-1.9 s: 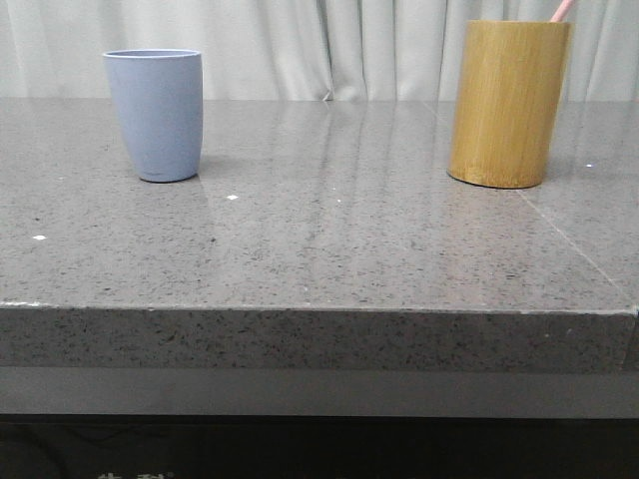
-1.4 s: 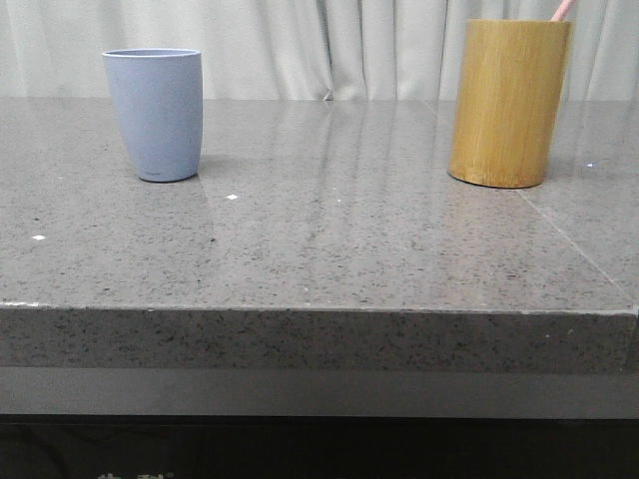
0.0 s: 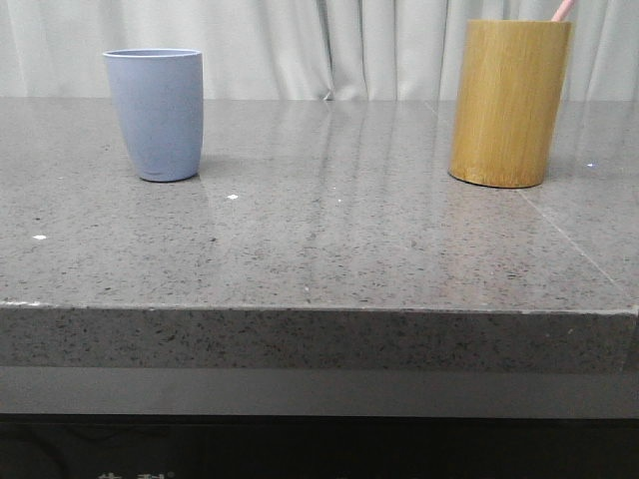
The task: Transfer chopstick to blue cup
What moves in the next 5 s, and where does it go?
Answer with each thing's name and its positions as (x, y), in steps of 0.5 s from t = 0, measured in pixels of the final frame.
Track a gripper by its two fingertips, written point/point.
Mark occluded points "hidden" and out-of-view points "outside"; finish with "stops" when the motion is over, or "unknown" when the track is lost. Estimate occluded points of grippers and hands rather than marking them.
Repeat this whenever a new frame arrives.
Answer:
blue cup: (157, 114) (157, 114) (157, 114) (157, 114) (177, 103) (266, 76) (314, 104) (322, 114) stops
black gripper: outside outside (65, 34)/(146, 39) (112, 88)/(135, 86) (132, 75)/(148, 74) (221, 46)/(237, 45) (272, 74)/(287, 74) (280, 84)/(296, 84) outside outside outside

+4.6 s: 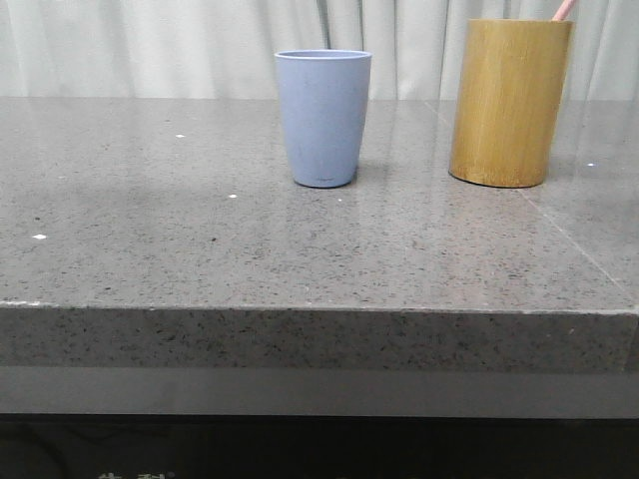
pink chopstick: (544, 39) (544, 39) (544, 38) hidden hidden hidden (351, 49) stops

